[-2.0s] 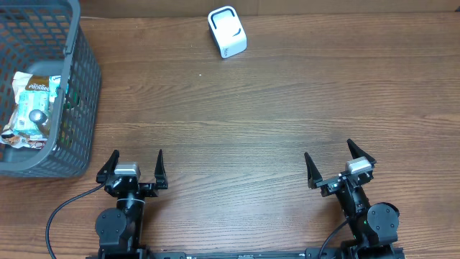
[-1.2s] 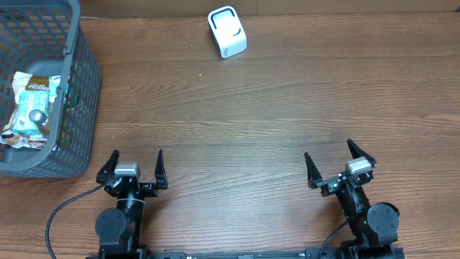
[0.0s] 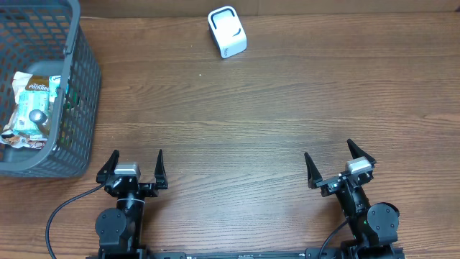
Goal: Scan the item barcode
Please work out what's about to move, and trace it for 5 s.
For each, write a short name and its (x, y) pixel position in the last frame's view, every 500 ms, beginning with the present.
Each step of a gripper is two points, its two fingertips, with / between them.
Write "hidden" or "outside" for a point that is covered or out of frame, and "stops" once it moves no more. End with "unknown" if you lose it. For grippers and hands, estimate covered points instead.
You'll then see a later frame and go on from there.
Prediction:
robot's left gripper: (119, 152)/(158, 151) (119, 152)/(158, 151) (119, 152)/(158, 151) (119, 152)/(158, 151) (119, 152)/(158, 151) (119, 152)/(158, 151) (119, 152)/(158, 151) (119, 152)/(158, 151) (119, 152)/(158, 151) (119, 152)/(158, 151) (119, 139)/(163, 148)

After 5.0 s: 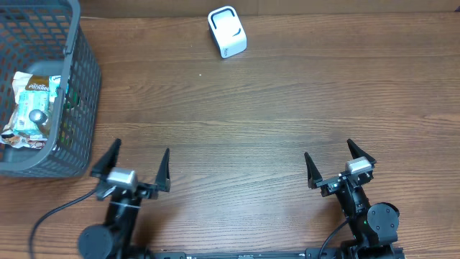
yellow bottle with silver cap: (41, 122) hidden hidden hidden hidden (41, 122) (41, 122) hidden hidden (40, 92) (39, 29)
robot's left gripper: (119, 139)/(163, 148) (89, 99)/(144, 111) (109, 60)/(152, 63) (104, 31)/(139, 32) (32, 28)/(85, 22) outside/(37, 67) (23, 118)/(57, 100) (33, 128)/(63, 112) (44, 129)/(61, 121) (20, 102)/(34, 94) outside

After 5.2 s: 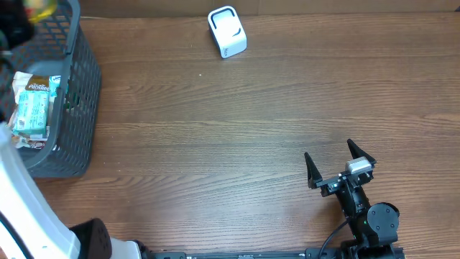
yellow bottle with silver cap: (39, 7) (149, 50) (237, 91) (269, 108) (269, 111) (268, 114) (270, 119) (275, 129) stops
robot's left gripper: outside/(15, 0) (129, 46)/(143, 42) (227, 77)/(240, 78) (263, 96)/(274, 97) (260, 99)/(272, 99) (260, 101)/(272, 101) (265, 106)/(276, 107) (268, 120)/(279, 121) (266, 121)/(280, 123) (263, 121)/(282, 124) (256, 123)/(288, 127)

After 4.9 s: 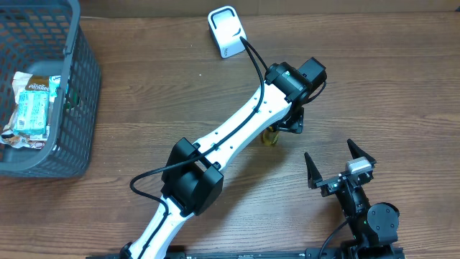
robot's left gripper: (256, 122)/(287, 126) (255, 122)/(290, 129) (262, 123)/(283, 128) (266, 126)/(280, 128) (259, 120)/(295, 124) (256, 75)/(299, 77) (136, 34)/(184, 20) (17, 49)/(59, 16) outside/(5, 33) outside/(24, 46) (21, 71)/(64, 53)

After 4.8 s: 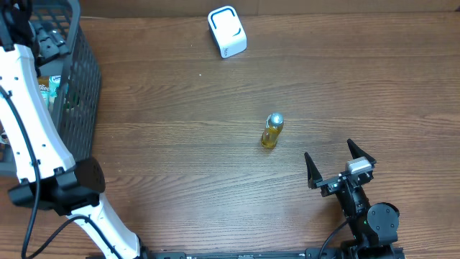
white jar with green lid: (70, 101) (70, 101) (70, 101) hidden hidden hidden hidden hidden hidden (47, 74) (87, 42)
robot's left gripper: (12, 74)/(55, 52) (18, 70)/(58, 51) (33, 94)/(68, 77) (55, 105)/(82, 92) (65, 103)/(81, 96) (58, 93)/(72, 85) (48, 86)/(69, 76) (44, 94)/(76, 78) (63, 101)/(83, 92) (43, 78)/(62, 68) (17, 39)/(43, 26)

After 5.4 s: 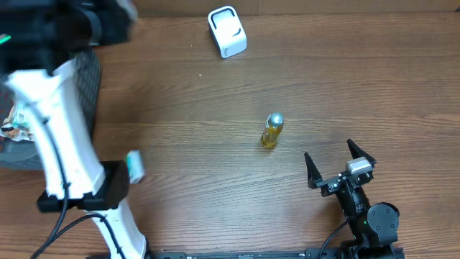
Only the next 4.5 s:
white jar with green lid: (124, 11) (185, 76) (226, 118) (227, 121) stops
small teal tissue pack: (134, 166) (119, 173) (110, 177) (110, 177) (110, 177) hidden hidden hidden (114, 178) (115, 176)
robot's left gripper: (110, 32)/(137, 27) (194, 100)/(216, 102) (214, 116)/(234, 120) (211, 123)/(239, 129) (204, 113)/(235, 118) (168, 120)/(168, 120) (132, 140)/(132, 140) (125, 166)/(125, 166) (111, 175)/(111, 175) (115, 169)/(115, 169)

